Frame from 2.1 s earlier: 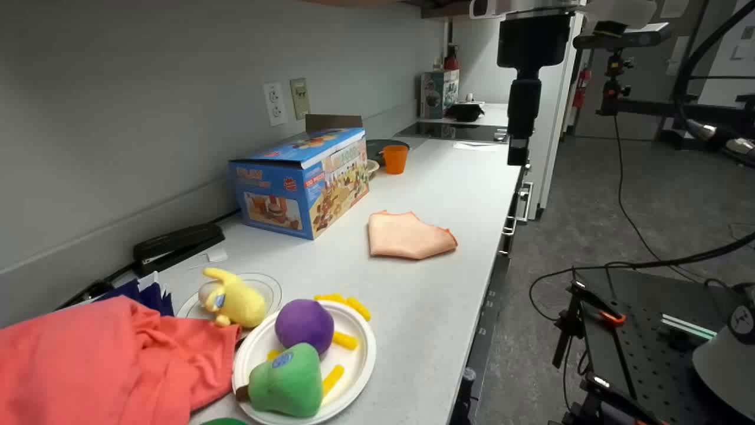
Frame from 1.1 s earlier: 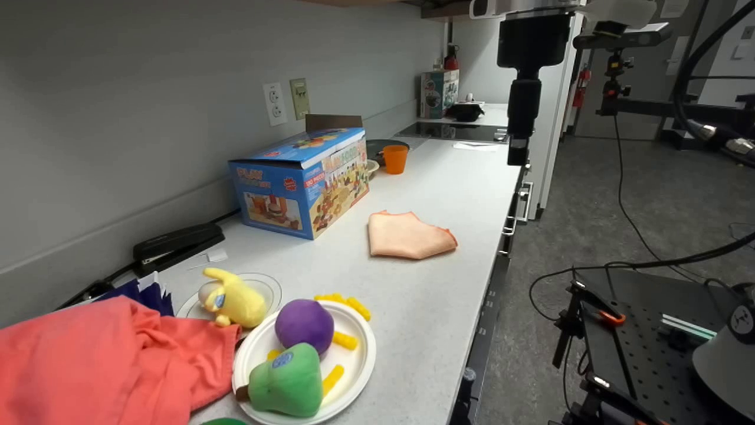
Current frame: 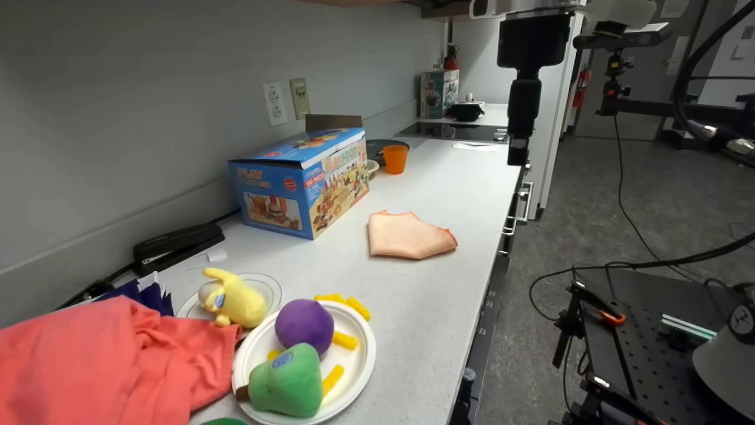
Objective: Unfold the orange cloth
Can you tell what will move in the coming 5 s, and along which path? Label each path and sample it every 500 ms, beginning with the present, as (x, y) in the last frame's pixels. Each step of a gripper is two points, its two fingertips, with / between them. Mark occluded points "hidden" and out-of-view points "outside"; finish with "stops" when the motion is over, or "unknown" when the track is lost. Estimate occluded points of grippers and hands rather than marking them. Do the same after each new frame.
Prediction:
gripper: (518, 143)/(515, 163) (511, 142)/(505, 161) (478, 150)/(464, 166) (457, 162)/(437, 176) (451, 165)/(430, 179) (448, 170)/(429, 185) (431, 180)/(417, 196) (418, 190)/(406, 208) (413, 200)/(401, 218) (410, 202)/(396, 217) (418, 200)/(405, 215)

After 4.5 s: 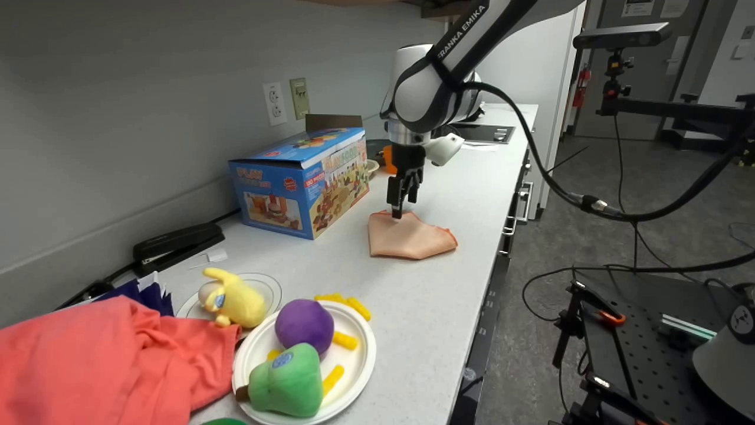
orange cloth: (408, 236) (409, 234) (410, 232) (410, 229) (410, 224) (409, 218) (400, 218) (391, 218) (383, 205) (376, 190) (395, 235)
gripper: (411, 202)/(397, 217) (418, 201)/(405, 215) (414, 207)/(407, 214) (412, 208)/(411, 208) (406, 186)/(405, 186) (385, 181)/(385, 182) (369, 204)/(368, 205) (360, 177)/(360, 177) (371, 113)/(371, 114) (373, 99)/(373, 100) (406, 174)/(406, 175)

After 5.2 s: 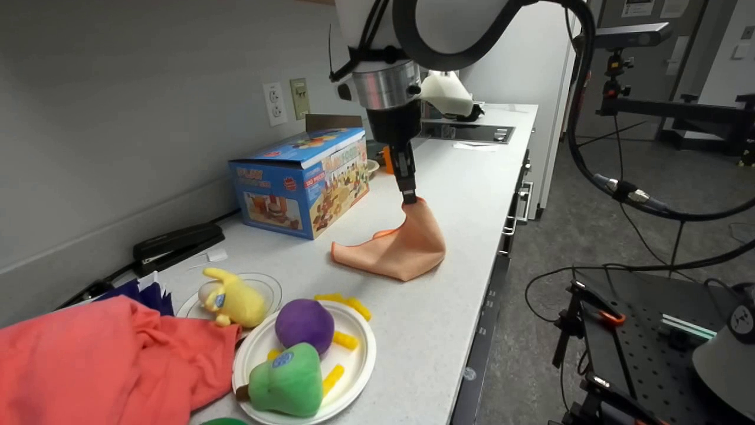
orange cloth: (400, 247) (398, 254) (399, 256) (398, 266) (395, 277) stops
gripper: (409, 199)/(409, 199) (414, 245)/(414, 246) (414, 278)/(414, 279) (425, 300)/(425, 301) (444, 318)/(446, 319) (439, 315)/(453, 324) (416, 275)/(454, 296) (414, 240)/(457, 252) (414, 212)/(450, 220) (411, 213)/(439, 225) (416, 220)/(437, 231)

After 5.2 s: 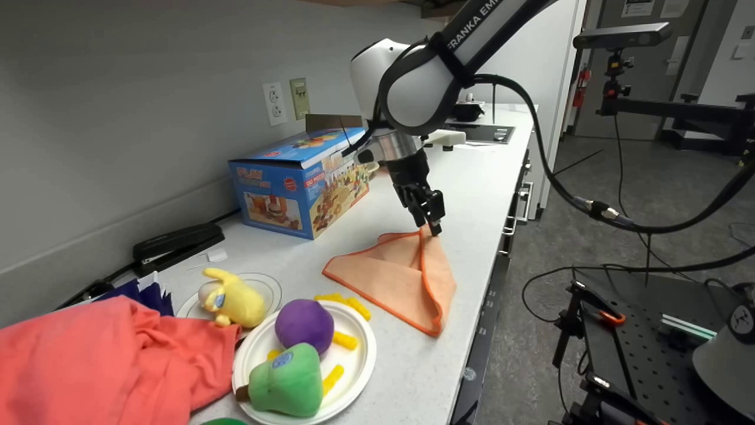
orange cloth: (399, 277) (399, 277) (400, 272) (407, 257) stops
gripper: (421, 223)/(436, 232) (430, 230)/(431, 231) (426, 216)/(426, 217) (432, 195)/(432, 196) (451, 191)/(460, 201) (447, 184)/(465, 207) (432, 190)/(443, 213) (420, 211)/(427, 232) (422, 216)/(428, 231) (430, 221)/(431, 225) (423, 216)/(423, 216)

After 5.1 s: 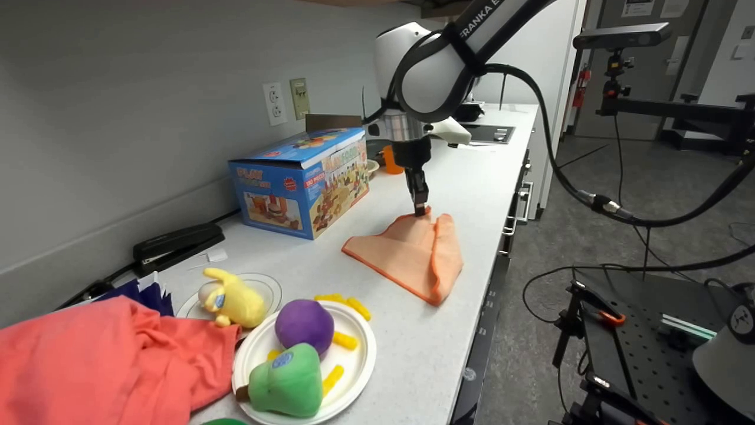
orange cloth: (412, 254) (394, 248) (376, 245) (361, 247) (360, 248) (360, 249) (360, 249) (360, 249) (354, 251) stops
gripper: (420, 213)/(420, 214) (386, 197)/(386, 198) (352, 195)/(352, 196) (342, 195)/(342, 195) (343, 206)/(343, 206) (361, 211)/(361, 211) (339, 206)/(339, 207) (326, 219)/(326, 220) (312, 216)/(312, 217) (288, 192)/(294, 214) (297, 179)/(299, 214)

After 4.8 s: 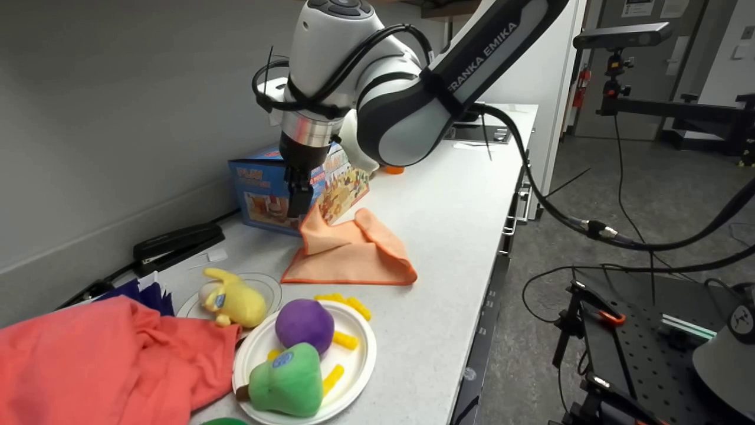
orange cloth: (349, 250) (349, 250) (349, 250) (349, 251) (349, 251) (350, 251) (353, 246) (368, 236) (386, 244) (394, 247) (400, 250)
gripper: (287, 180)/(291, 214) (314, 180)/(316, 214) (340, 197)/(343, 227) (358, 212)/(361, 236) (346, 234)/(349, 260) (340, 232)/(342, 260) (355, 222)/(355, 248) (377, 211)/(375, 234) (386, 221)/(388, 244) (405, 222)/(416, 244) (404, 208)/(417, 229)

